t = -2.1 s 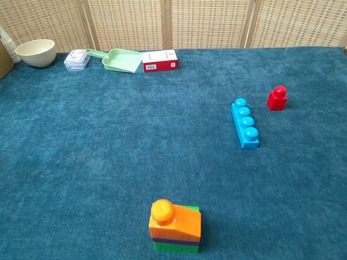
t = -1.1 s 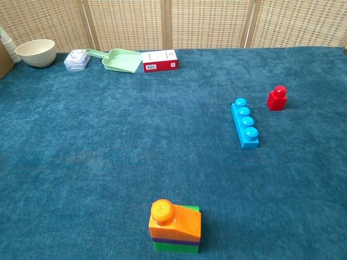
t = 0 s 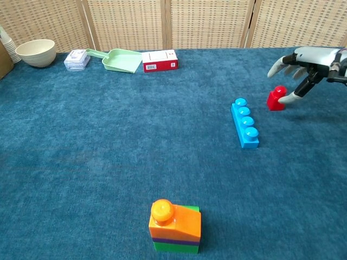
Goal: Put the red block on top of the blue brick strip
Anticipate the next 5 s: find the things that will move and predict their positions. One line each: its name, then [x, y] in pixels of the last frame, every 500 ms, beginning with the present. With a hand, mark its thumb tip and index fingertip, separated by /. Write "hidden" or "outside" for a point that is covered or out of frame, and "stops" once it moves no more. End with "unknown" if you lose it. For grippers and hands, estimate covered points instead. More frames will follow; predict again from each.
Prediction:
red block: [277, 99] [277, 99] [277, 99] [277, 99] [278, 100] [274, 94] [273, 90] [270, 98] [260, 104] [257, 109] [256, 113]
robot hand: [279, 101]/[269, 76] [278, 104]/[269, 84] [275, 105]/[268, 89] [274, 105]/[269, 91] [274, 105]/[271, 92] [271, 99]/[268, 86] [270, 95]/[267, 82] [267, 103]/[263, 90] [258, 109]/[254, 96] [254, 114]/[251, 101] [254, 117]/[250, 104]

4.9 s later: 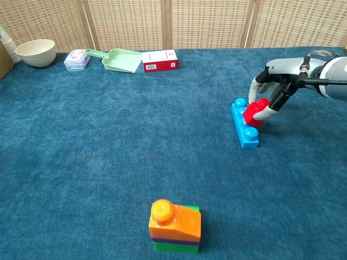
robot hand: [254, 117]/[251, 103] [252, 118]/[248, 104] [250, 119]/[247, 106] [251, 121]/[245, 104] [252, 123]/[241, 97] [249, 103]/[241, 77] [228, 76]/[229, 69] [213, 92]/[214, 87] [199, 106]/[201, 89] [191, 120]/[196, 94] [193, 126]/[199, 99]

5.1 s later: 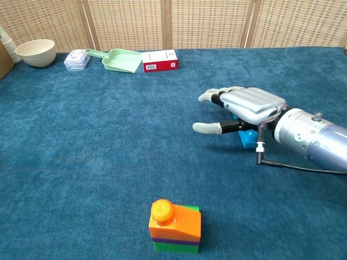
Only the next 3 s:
robot hand: [194, 127]/[200, 100] [197, 127]/[203, 101] [197, 122]/[203, 96] [203, 104]/[210, 74] [228, 80]/[236, 42] outside outside

